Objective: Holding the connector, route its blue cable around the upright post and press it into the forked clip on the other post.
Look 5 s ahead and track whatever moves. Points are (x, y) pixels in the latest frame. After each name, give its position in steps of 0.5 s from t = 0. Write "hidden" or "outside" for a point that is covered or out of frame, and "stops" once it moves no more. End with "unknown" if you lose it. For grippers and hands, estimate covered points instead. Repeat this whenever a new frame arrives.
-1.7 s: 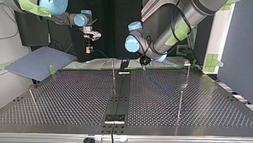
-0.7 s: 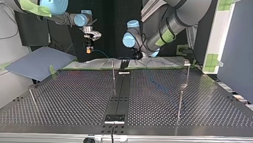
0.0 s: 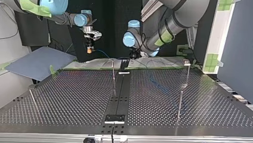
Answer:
blue cable with connector: (146, 68) (147, 67) (149, 66) (151, 64) (151, 62) stops
robot's left gripper: (134, 61) (130, 60) (121, 59) (122, 58) (123, 57) (126, 56) (123, 56) (120, 55) (122, 56) stops
robot's right gripper: (91, 50) (93, 51) (94, 50) (96, 51) (99, 51) stops

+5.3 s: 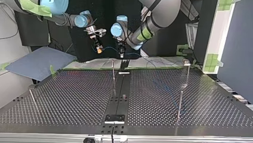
blue cable with connector: (150, 62) (149, 59) (148, 59) (147, 59) (146, 61) (145, 63) (144, 64) stops
robot's left gripper: (122, 57) (121, 55) (119, 52) (119, 51) (118, 53) (119, 55) (119, 57) (119, 60) (120, 61) (120, 60) (119, 59)
robot's right gripper: (100, 50) (98, 51) (97, 51) (97, 50) (94, 51) (92, 55) (90, 59) (91, 60) stops

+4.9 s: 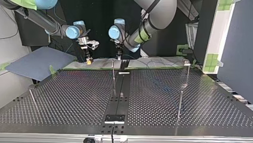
blue cable with connector: (144, 65) (143, 66) (143, 67) (143, 69) (142, 72) (142, 72) (142, 73) (142, 73) (142, 73) (142, 72) (142, 70)
robot's left gripper: (119, 59) (118, 60) (118, 63) (119, 65) (120, 68) (121, 70) (123, 70) (123, 69) (120, 66) (121, 62) (120, 60)
robot's right gripper: (90, 62) (89, 62) (89, 63) (88, 64) (86, 66) stops

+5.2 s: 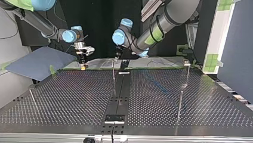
robot's left gripper: (117, 59) (116, 57) (117, 55) (118, 57) (122, 55) (119, 55) (119, 54) (119, 52) (120, 45) (125, 46) (130, 41)

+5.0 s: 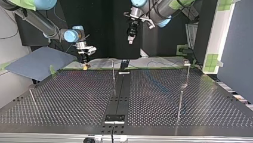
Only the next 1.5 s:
robot's left gripper: (130, 41) (135, 34) (137, 35) (137, 33)

